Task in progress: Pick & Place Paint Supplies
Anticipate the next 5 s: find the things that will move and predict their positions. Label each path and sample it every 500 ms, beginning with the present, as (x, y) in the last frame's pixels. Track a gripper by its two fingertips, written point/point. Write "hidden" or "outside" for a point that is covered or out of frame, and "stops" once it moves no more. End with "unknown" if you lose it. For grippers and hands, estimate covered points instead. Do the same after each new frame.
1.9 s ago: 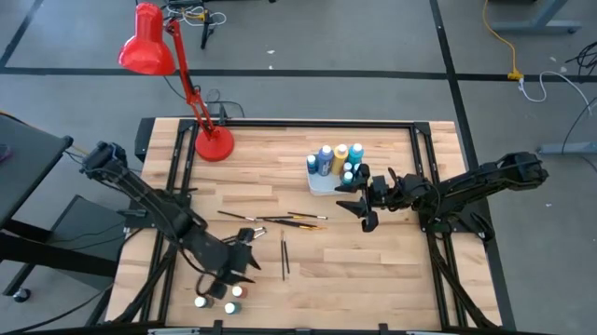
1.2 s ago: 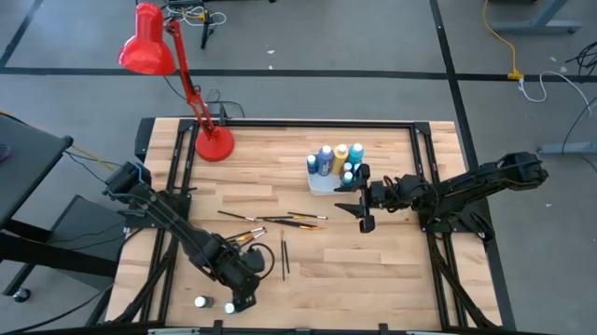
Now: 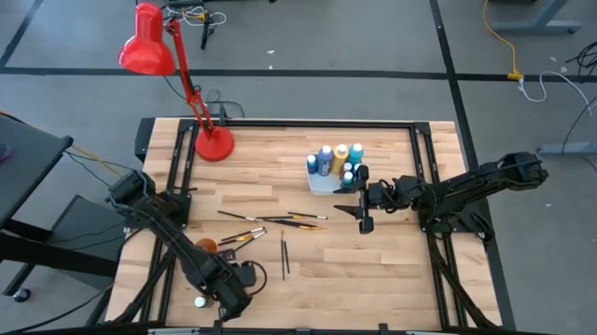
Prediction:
robot's left gripper: (236, 281)/(237, 295) (245, 276)/(245, 285) (289, 218)/(287, 226) (311, 164)/(309, 172) (307, 168)/(304, 175) (309, 167)/(306, 174) (309, 167)/(306, 174) (313, 164)/(309, 174) (317, 162)/(314, 172) (307, 161)/(306, 172) (285, 145)/(285, 158)
robot's right gripper: (333, 206)/(333, 192) (334, 205)/(333, 191) (333, 206)/(332, 193) (332, 210)/(332, 198) (333, 193)/(336, 182) (319, 179)/(320, 178) (317, 173)/(318, 173) (315, 172)/(315, 172) (313, 173)/(313, 173) (315, 179)/(317, 176) (321, 187)/(321, 187)

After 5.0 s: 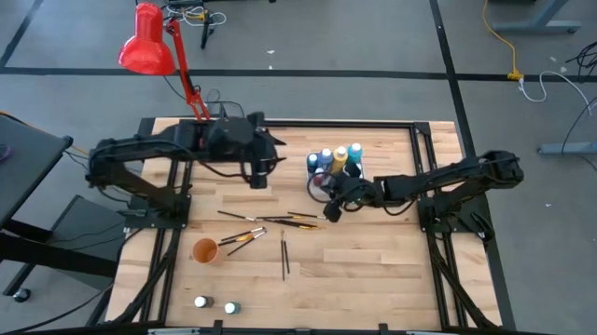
robot's left gripper: (285, 145)/(285, 158) (279, 144)/(280, 157) (279, 145)/(279, 158) (279, 145)/(279, 158) (279, 145)/(279, 158) (278, 147)/(279, 160) (272, 164)/(272, 177) (275, 218)/(273, 231) (255, 280)/(248, 292) (248, 286)/(241, 298) (247, 283)/(241, 295)
robot's right gripper: (321, 187)/(321, 187) (320, 185)/(320, 185) (322, 181)/(322, 181) (318, 178)/(318, 178) (318, 179)/(318, 179) (318, 177)/(318, 177) (318, 185)/(318, 185) (302, 227)/(302, 223) (296, 249)/(295, 237) stops

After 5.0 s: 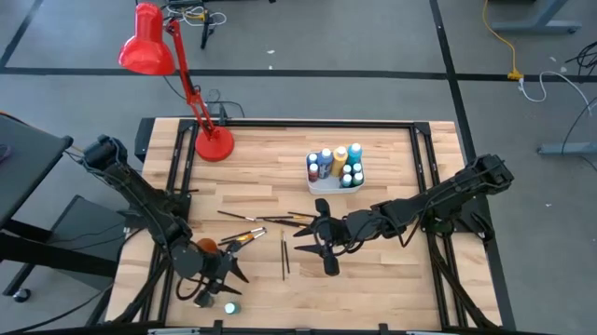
small green paint bottle: (233, 308) (233, 308) (233, 308) (233, 308) (233, 308) (239, 314) (269, 279) (294, 250) (300, 240) (301, 242) (315, 203)
robot's left gripper: (247, 283)/(241, 295) (247, 285)/(240, 297) (243, 296)/(232, 311) (238, 303)/(227, 318) (237, 304)/(227, 316) (240, 312)/(233, 320) (273, 283)/(267, 291) (296, 243)/(292, 252) (300, 238)/(296, 247) (300, 237)/(296, 246) (304, 207)/(303, 222)
robot's right gripper: (295, 248)/(294, 237) (294, 248)/(293, 236) (294, 248)/(293, 236) (294, 248)/(292, 236) (294, 248)/(292, 236) (293, 246)/(292, 234) (293, 265)/(290, 252) (294, 259)/(292, 242) (294, 249)/(294, 233) (294, 247)/(294, 236) (309, 210)/(313, 200)

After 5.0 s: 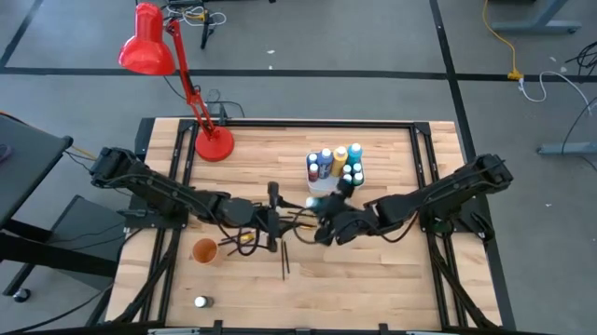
small green paint bottle: (315, 203) (322, 189) (328, 176) (332, 174) (335, 175) stops
small dark paint bottle: (204, 301) (204, 301) (204, 301) (204, 301) (204, 301) (204, 301) (204, 301) hidden hidden hidden (217, 301)
robot's left gripper: (304, 207)/(303, 222) (303, 196)/(305, 211) (303, 192)/(305, 206) (302, 192)/(304, 206) (302, 193)/(304, 207) (301, 195)/(303, 209) (289, 235)/(287, 250) (240, 287)/(235, 302) (198, 296)/(202, 308) (197, 299)/(204, 309) (204, 300)/(207, 307)
robot's right gripper: (309, 210)/(313, 200) (330, 179)/(339, 173) (323, 173)/(331, 167) (321, 168)/(330, 161) (322, 166)/(327, 162) (322, 168)/(325, 165) (310, 201)/(311, 195) (312, 227)/(311, 214) stops

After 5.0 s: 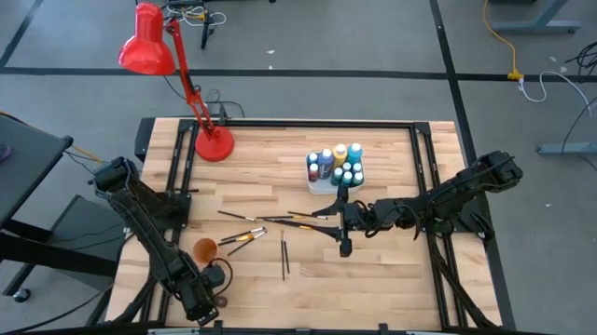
small dark paint bottle: (217, 301) (250, 280) (269, 258) (287, 241) (292, 229) (292, 225) (293, 221) (295, 219) (307, 214) (332, 174) (323, 173)
orange plastic cup: (207, 251) (223, 229) hidden (227, 223) stops
thin black paintbrush: (237, 216) (237, 216) hidden hidden (223, 218) stops
orange-banded paintbrush: (238, 239) (237, 228) hidden hidden (239, 223) stops
silver-tipped paintbrush: (243, 234) (243, 227) hidden hidden (243, 221) stops
robot's left gripper: (204, 300)/(207, 307) (236, 276)/(237, 284) (259, 254)/(257, 262) (276, 229)/(272, 237) (279, 219)/(275, 226) (281, 219)/(277, 226) (288, 213)/(283, 220) (289, 211)/(285, 220) (288, 190)/(287, 202) (279, 175)/(280, 187) (280, 169)/(281, 181)
robot's right gripper: (312, 228)/(311, 215) (313, 238)/(311, 226) (299, 252)/(296, 240) (287, 252)/(285, 240) (286, 241)/(283, 226) (286, 229)/(286, 214) (286, 227)/(285, 215) (288, 229)/(287, 219) (305, 221)/(306, 213) (324, 175)/(331, 168) (317, 172)/(324, 166)

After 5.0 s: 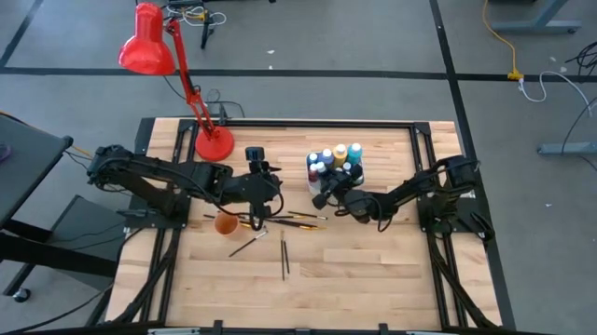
robot's left gripper: (280, 169)/(281, 181) (280, 173)/(281, 185) (280, 172)/(281, 184) (265, 166)/(268, 178) (267, 197)/(268, 209) (279, 224)/(278, 237) (280, 225)/(279, 237) (280, 225)/(279, 237) (280, 225)/(279, 237) (280, 230)/(278, 242) (286, 213)/(285, 226)
robot's right gripper: (317, 172)/(324, 166) (315, 171)/(325, 163) (314, 173)/(321, 166) (324, 190)/(329, 183) (318, 224)/(320, 210) (316, 231)/(317, 219) (323, 224)/(326, 214) (324, 221)/(327, 212) (326, 219)/(326, 218) (320, 217)/(320, 217) (304, 216)/(304, 216)

